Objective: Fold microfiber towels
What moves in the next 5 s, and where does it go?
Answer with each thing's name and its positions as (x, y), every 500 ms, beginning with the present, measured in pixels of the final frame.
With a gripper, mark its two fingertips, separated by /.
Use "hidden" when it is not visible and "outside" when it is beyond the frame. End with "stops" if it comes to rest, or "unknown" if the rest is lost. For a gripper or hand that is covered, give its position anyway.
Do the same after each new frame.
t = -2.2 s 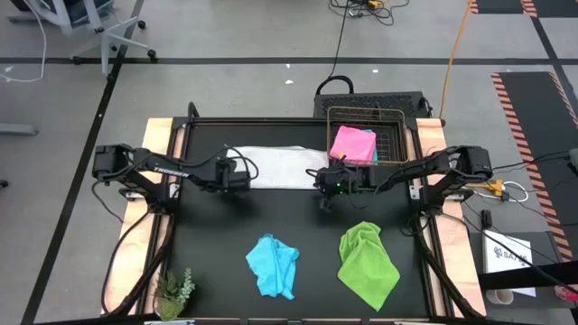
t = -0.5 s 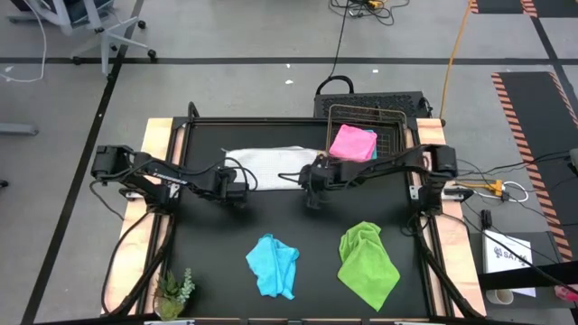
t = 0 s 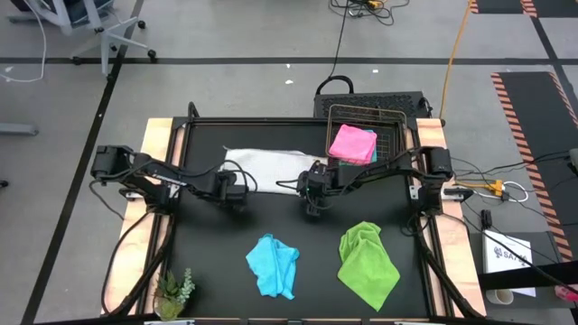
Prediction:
white microfiber towel: (275, 172) (281, 183) (283, 186) (283, 186) (283, 193) stops
robot's left gripper: (226, 196)/(227, 196) (228, 207)/(228, 207) (243, 185)/(243, 185) (235, 191)/(235, 191) (233, 211)/(234, 212) (241, 213)/(241, 214) (245, 204)/(246, 205) (254, 195)/(256, 196) stops
robot's right gripper: (307, 193)/(307, 193) (312, 212)/(312, 212) (306, 203)/(306, 203) (303, 189)/(303, 189) (303, 188)/(303, 188) (308, 191)/(308, 191) (331, 200)/(332, 196) (343, 211)/(348, 204) (337, 213)/(343, 207) (332, 207)/(338, 203) (336, 212)/(342, 208)

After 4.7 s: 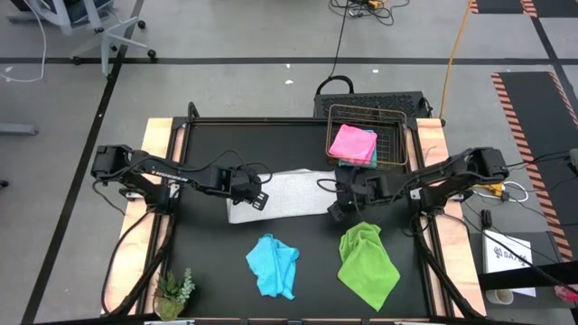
white microfiber towel: (282, 195) (282, 195) (282, 195) (282, 195) (282, 195) (284, 196) (293, 196) (294, 196) (294, 197) (290, 196) (286, 197)
robot's left gripper: (254, 193)/(256, 194) (254, 193)/(256, 194) (255, 193)/(256, 194) (256, 192)/(258, 193) (256, 192)/(258, 193) (256, 192)/(258, 193) (255, 202)/(257, 203) (248, 211)/(250, 213) (255, 212)/(256, 214) (266, 203)/(268, 204) (267, 206)/(268, 207)
robot's right gripper: (332, 210)/(338, 206) (335, 209)/(340, 206) (334, 208)/(340, 204) (331, 206)/(337, 203) (335, 204)/(335, 204) (337, 202)/(337, 202) (346, 198)/(346, 198) (344, 194)/(344, 194) (330, 192)/(330, 192) (318, 195)/(318, 195) (291, 198)/(291, 198)

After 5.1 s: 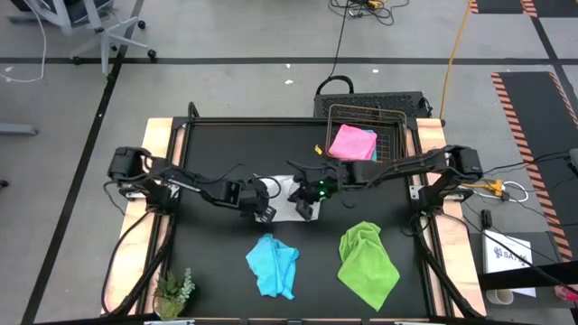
robot's left gripper: (265, 206)/(266, 207) (247, 197)/(249, 198) (247, 197)/(249, 198) (247, 197)/(249, 198) (247, 197)/(249, 198) (247, 197)/(249, 198) (248, 197)/(250, 198) (248, 197)/(250, 198) (248, 195)/(250, 196) (250, 200)/(251, 201) (254, 203)/(256, 204)
robot's right gripper: (288, 199)/(288, 199) (284, 194)/(284, 194) (274, 201)/(274, 201) (270, 214)/(270, 213) (282, 208)/(282, 201) (307, 211)/(308, 204) (313, 202)/(316, 197) (312, 200)/(315, 196) (308, 197)/(312, 193) (305, 199)/(309, 194) (302, 194)/(302, 193)

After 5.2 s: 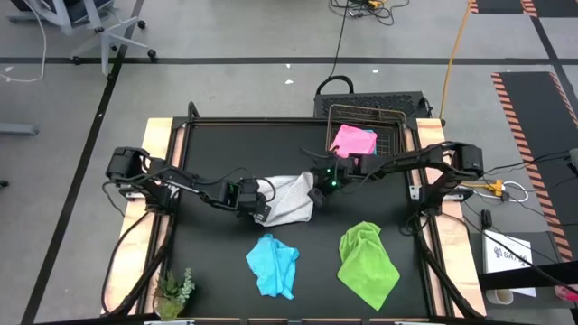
robot's left gripper: (255, 203)/(257, 204) (256, 204)/(258, 205) (257, 204)/(258, 205) (256, 204)/(258, 205) (260, 203)/(262, 204) (264, 203)/(265, 204) (273, 201)/(275, 202) stops
robot's right gripper: (308, 195)/(308, 194) (313, 201)/(317, 196) (306, 199)/(312, 194) (309, 200)/(309, 200) (305, 191)/(305, 191) (320, 197)/(320, 197) (313, 195)/(313, 195) (312, 197)/(315, 195) (313, 200)/(314, 200) (298, 185)/(298, 185) (284, 181)/(285, 180)

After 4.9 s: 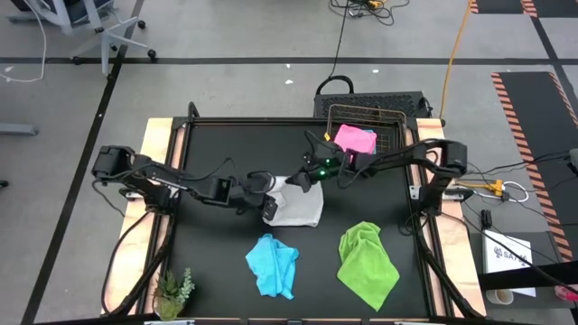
robot's left gripper: (274, 199)/(275, 200) (258, 200)/(260, 201) (255, 203)/(257, 204) (264, 191)/(268, 193) (256, 193)/(263, 196) (266, 194)/(272, 197) (271, 192)/(272, 192) (266, 193)/(268, 194) (261, 193)/(268, 196) (267, 197)/(271, 199) (276, 196)/(277, 196)
robot's right gripper: (285, 181)/(286, 180) (283, 180)/(285, 177) (284, 188)/(285, 185) (284, 190)/(285, 188) (284, 191)/(285, 188) (284, 191)/(285, 188) (285, 192)/(286, 189) stops

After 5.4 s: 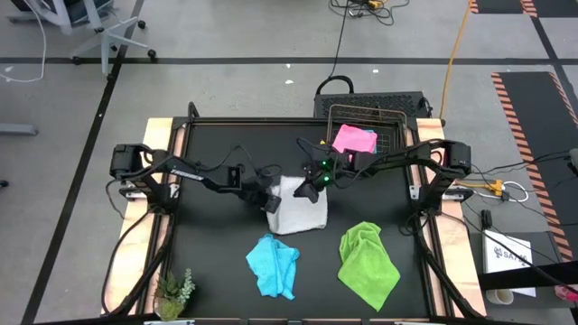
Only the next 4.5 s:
white microfiber towel: (296, 204) (292, 207) (288, 203) (287, 202) (287, 202) (287, 202) (287, 202) (286, 201) (282, 197) (284, 197)
robot's left gripper: (274, 209)/(274, 209) (268, 206)/(269, 207) (263, 200)/(264, 200) (262, 192)/(267, 194) (257, 194)/(260, 196) (258, 195)/(265, 199) (262, 200)/(263, 201) (262, 198)/(263, 198) (263, 191)/(265, 192) (262, 177)/(268, 181)

